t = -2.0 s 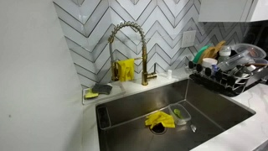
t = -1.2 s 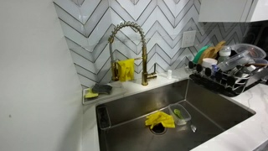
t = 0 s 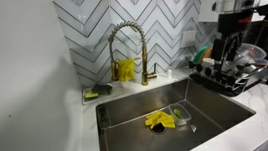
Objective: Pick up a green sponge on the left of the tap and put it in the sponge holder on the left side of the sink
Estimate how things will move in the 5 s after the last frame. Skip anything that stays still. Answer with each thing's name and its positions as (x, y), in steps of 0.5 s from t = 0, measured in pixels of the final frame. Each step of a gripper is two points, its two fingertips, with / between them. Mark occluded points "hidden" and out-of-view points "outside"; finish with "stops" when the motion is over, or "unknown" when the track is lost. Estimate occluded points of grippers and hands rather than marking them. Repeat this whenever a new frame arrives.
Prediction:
gripper: (230, 61)/(219, 70) (230, 61)/(219, 70) (228, 61)/(218, 70) (199, 59)/(194, 68) (168, 63)/(166, 72) (166, 63)/(164, 71) (140, 71)/(138, 80) (121, 82)/(120, 91) (121, 80)/(122, 89) (114, 82)/(117, 93) (112, 81)/(115, 92)

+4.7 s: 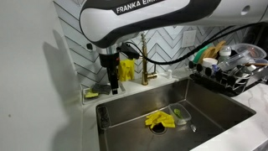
gripper: (113, 82)/(116, 93) (109, 79)/(111, 91) (109, 82)/(110, 94) (109, 81)/(110, 93) (106, 84)/(106, 96) (99, 88)/(99, 100) (99, 87)/(99, 100) (99, 88)/(99, 100) (99, 84)/(98, 97) (100, 81)/(99, 94) (100, 81)/(99, 93)

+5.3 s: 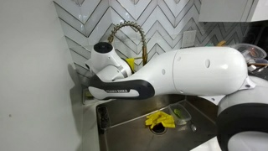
dark green sponge: hidden hidden hidden hidden hidden hidden hidden hidden (86, 77) (92, 78) (93, 78)
gripper: (100, 82)/(100, 93) (101, 84)/(100, 93) (101, 84)/(101, 93) (101, 88)/(101, 91) (100, 88)/(100, 89) (97, 82)/(97, 83) (92, 77)/(92, 78) (90, 80)/(89, 81) (90, 78)/(90, 79) (98, 81)/(97, 82) (97, 79)/(97, 80)

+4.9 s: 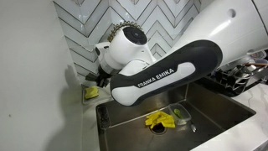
dark green sponge: (94, 78) (91, 77) (89, 84) (92, 89) (93, 92) (94, 96) (96, 102) (95, 101) (95, 102) (95, 103) (95, 105)
gripper: (98, 80)/(98, 81) (94, 78)/(93, 79) (92, 88)/(92, 88) (95, 95)/(94, 96) (95, 94)/(94, 95) (98, 101)/(97, 102) (99, 106)/(98, 107) (98, 103)/(97, 104) (96, 105)/(95, 106) stops

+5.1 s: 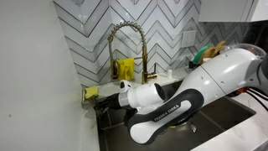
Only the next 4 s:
dark green sponge: (95, 105) (98, 108) stops
gripper: (98, 105)/(94, 109) (101, 102)/(92, 112) (102, 104)/(93, 115) (103, 103)/(94, 114) (102, 103)/(91, 114) (102, 107)/(91, 118) (108, 107)/(96, 117) (117, 102)/(106, 113) (122, 94)/(113, 106)

